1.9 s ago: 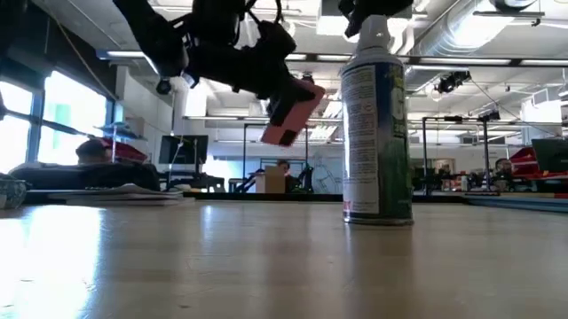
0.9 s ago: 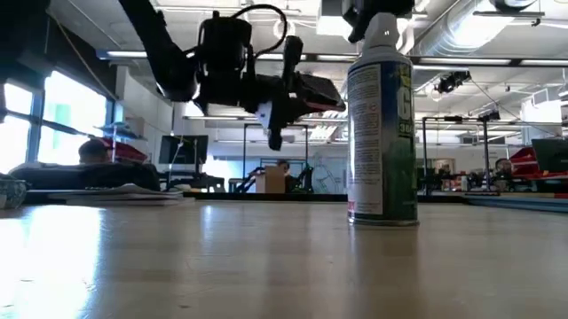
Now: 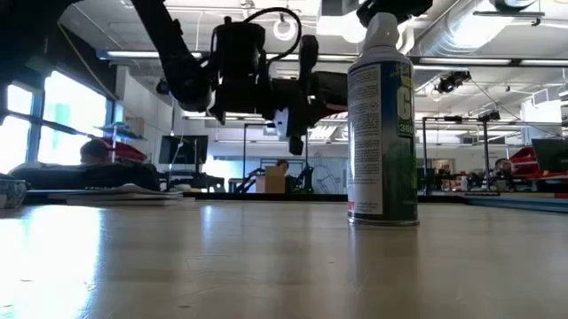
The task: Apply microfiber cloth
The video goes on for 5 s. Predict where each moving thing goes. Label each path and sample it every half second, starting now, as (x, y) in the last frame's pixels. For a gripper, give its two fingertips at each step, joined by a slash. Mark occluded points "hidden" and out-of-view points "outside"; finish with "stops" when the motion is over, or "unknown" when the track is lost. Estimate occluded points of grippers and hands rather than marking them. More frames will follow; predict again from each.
left gripper: (340, 105)/(335, 92) (346, 113)/(339, 101) (351, 108)/(341, 97) (356, 103)/(343, 94) (357, 104)/(343, 95) (358, 104)/(344, 96) (357, 110)/(344, 102) (356, 116)/(343, 107) stops
right gripper: (369, 32)/(377, 32) (369, 39)/(377, 39) (371, 42)/(379, 42) (374, 45)/(382, 45) (373, 46)/(381, 46) (372, 48)/(380, 48) (373, 49)/(381, 49) (373, 48)/(381, 48) (369, 43)/(377, 43) stops

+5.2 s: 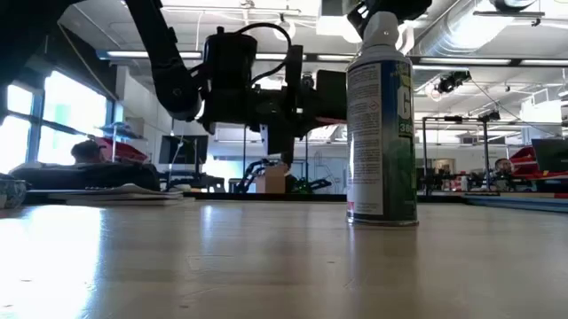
pink phone: (339, 97) (340, 100) (341, 103) (342, 103) (341, 93) (341, 83) (333, 87) (327, 94) (313, 85) (294, 65) (273, 49)
left gripper: (352, 113)/(340, 105) (354, 115)/(341, 108) (355, 117)/(342, 112) (356, 117)/(343, 112) (354, 105)/(343, 99) (352, 94)/(342, 86) (347, 89)/(340, 82) (343, 83)/(337, 79) (326, 62)/(321, 60) (306, 32)/(302, 33) (288, 9)/(283, 11)
right gripper: (367, 43)/(375, 43) (368, 44)/(376, 44) (369, 45)/(377, 45) (370, 46)/(378, 46) (371, 46)/(379, 46) (371, 46)/(379, 46) (371, 46)/(379, 46) (367, 35)/(376, 36) (371, 15)/(379, 16) outside outside

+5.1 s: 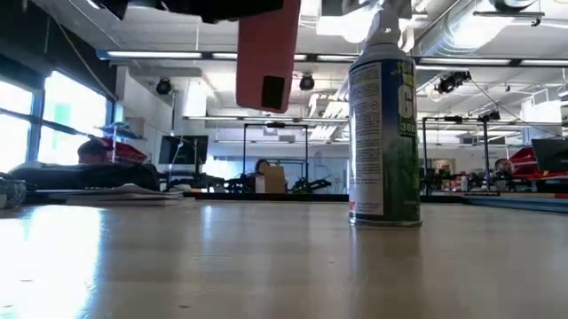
pink phone: (268, 46) (181, 16) hidden hidden hidden hidden (27, 22) (43, 22) (75, 9) (154, 4) (183, 2)
green and white spray can: (383, 125) (383, 125) (387, 127) (393, 130) (414, 135) (439, 139) (464, 144) (469, 144) stops
right gripper: outside (404, 58)/(420, 64) (390, 95)/(420, 96) (367, 156)/(421, 150) (384, 174)/(440, 165) (411, 180)/(464, 172) (437, 187)/(488, 178) (384, 144)/(450, 137) (363, 39)/(371, 34) (317, 8)/(325, 8) outside

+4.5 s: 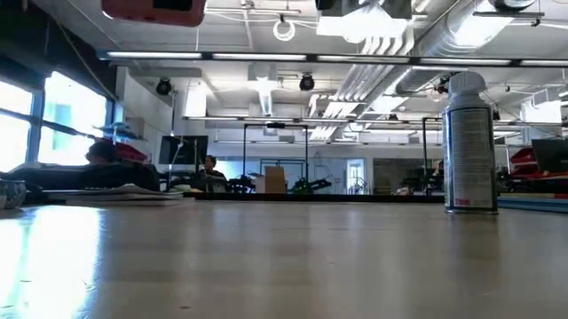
pink phone: (154, 4) (183, 2) (201, 1) hidden hidden hidden hidden hidden hidden hidden (298, 4)

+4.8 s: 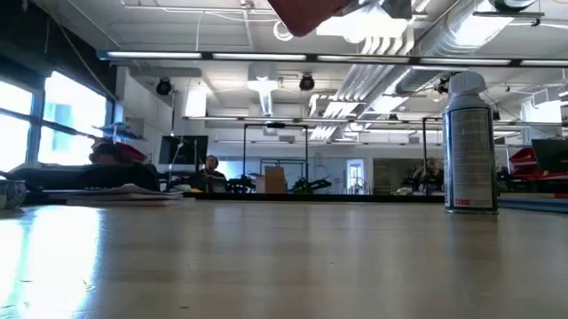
pink phone: (306, 4) (285, 4) (263, 4) (241, 4) (237, 4) (232, 3) (228, 2) (223, 2) (218, 1) hidden hidden
orange microfiber cloth: hidden hidden hidden (188, 40) (180, 31) (172, 23) (170, 21) (172, 24) (174, 27) (174, 19) (193, 36)

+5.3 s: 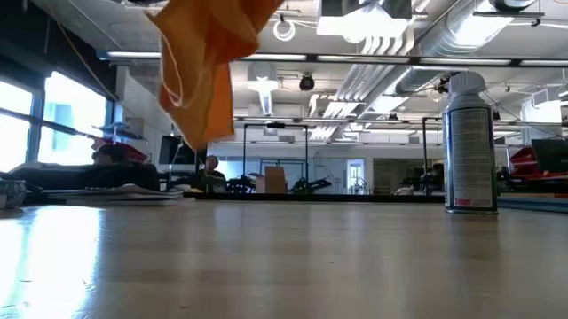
pink phone: hidden hidden hidden hidden hidden hidden hidden (239, 34) (252, 37) (278, 17) (300, 5)
orange microfiber cloth: (208, 51) (190, 28) (170, 9) (220, 31) (203, 23) (187, 25) (172, 27) (172, 27) (193, 26) (207, 32) (216, 41)

